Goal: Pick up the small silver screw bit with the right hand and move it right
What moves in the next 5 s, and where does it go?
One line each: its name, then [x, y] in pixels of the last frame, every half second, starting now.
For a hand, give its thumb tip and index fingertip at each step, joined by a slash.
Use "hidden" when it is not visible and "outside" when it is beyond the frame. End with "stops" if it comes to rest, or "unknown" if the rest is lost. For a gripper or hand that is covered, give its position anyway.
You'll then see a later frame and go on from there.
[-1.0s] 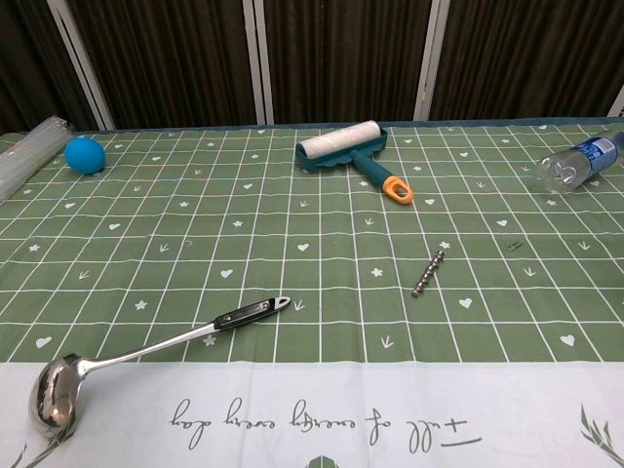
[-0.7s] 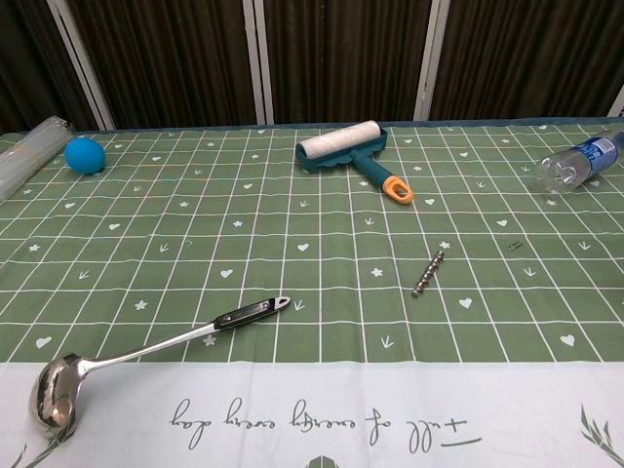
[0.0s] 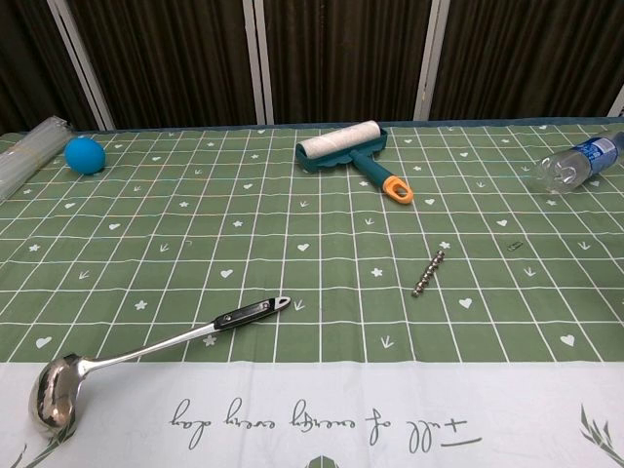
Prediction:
right robot hand: outside [575, 262]/[527, 139] [506, 277]/[474, 168] [469, 285]/[441, 185] [446, 288]/[423, 194] [432, 292]/[410, 202] [413, 285]/[397, 200] [402, 272]/[393, 197] [406, 282]/[399, 240] [405, 288]/[399, 255] [400, 285]/[395, 260]

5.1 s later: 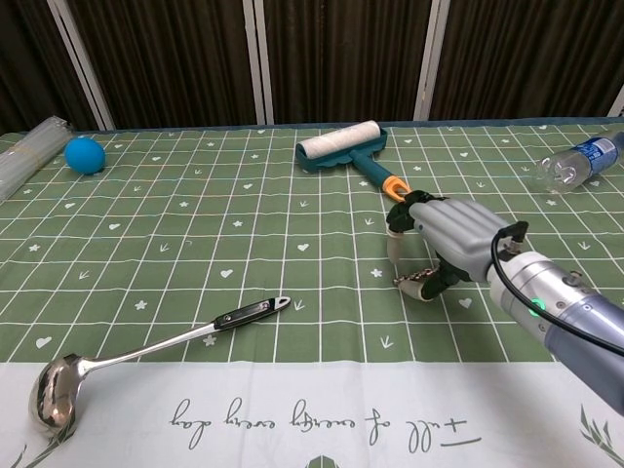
small silver screw bit: [421, 275] [421, 275] [420, 275] [419, 272] [428, 251] [449, 226] [473, 206] [489, 193] [494, 189] [503, 193] [512, 202]
right robot hand: [399, 285]/[394, 261] [402, 284]/[397, 266] [405, 286]/[401, 274] [401, 283]/[397, 271] [412, 252]/[409, 241] [439, 220]/[437, 210] [465, 197]/[466, 188] [485, 182]/[486, 172] [491, 177]/[494, 167] [501, 180]/[505, 171] [511, 189]/[515, 180]

